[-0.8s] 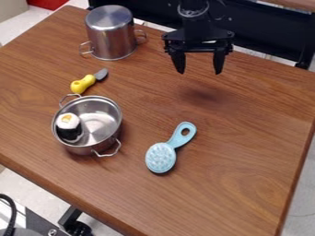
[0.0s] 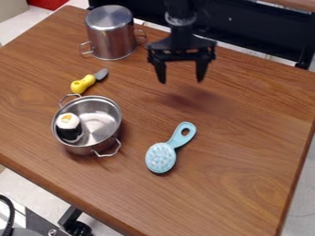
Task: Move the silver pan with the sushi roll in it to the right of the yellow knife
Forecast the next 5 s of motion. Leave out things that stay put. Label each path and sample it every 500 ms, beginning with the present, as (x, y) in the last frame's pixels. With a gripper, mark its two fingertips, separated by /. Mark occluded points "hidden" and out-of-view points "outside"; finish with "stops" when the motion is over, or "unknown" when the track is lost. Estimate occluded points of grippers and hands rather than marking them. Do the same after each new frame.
silver pan: (87, 125) (87, 125) (87, 125) (87, 125) (88, 125) (88, 124) (88, 120) (98, 113) (112, 109) (133, 101) (150, 91)
sushi roll: (69, 127) (69, 127) (69, 127) (69, 127) (70, 126) (70, 126) (71, 121) (81, 117) (94, 114) (117, 107) (135, 97)
black gripper: (163, 83)/(199, 82) (126, 88)/(165, 85) (109, 99)/(148, 95) (96, 113)/(135, 107) (101, 119)/(131, 114) (111, 123)/(129, 119) (115, 119)/(125, 118) (125, 111)/(133, 107) (137, 107)/(144, 102) (154, 98)/(161, 92) (168, 87)/(174, 81)

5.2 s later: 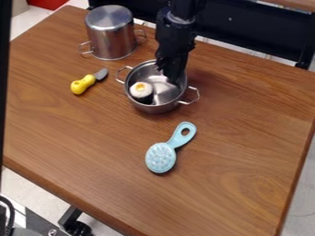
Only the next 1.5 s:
silver pan: (156, 86) (164, 85) (165, 87) (166, 88)
sushi roll: (142, 93) (150, 91) stops
black gripper: (173, 83)/(179, 77) (180, 84)/(188, 76) (176, 90)/(194, 77) (177, 82)/(201, 65)

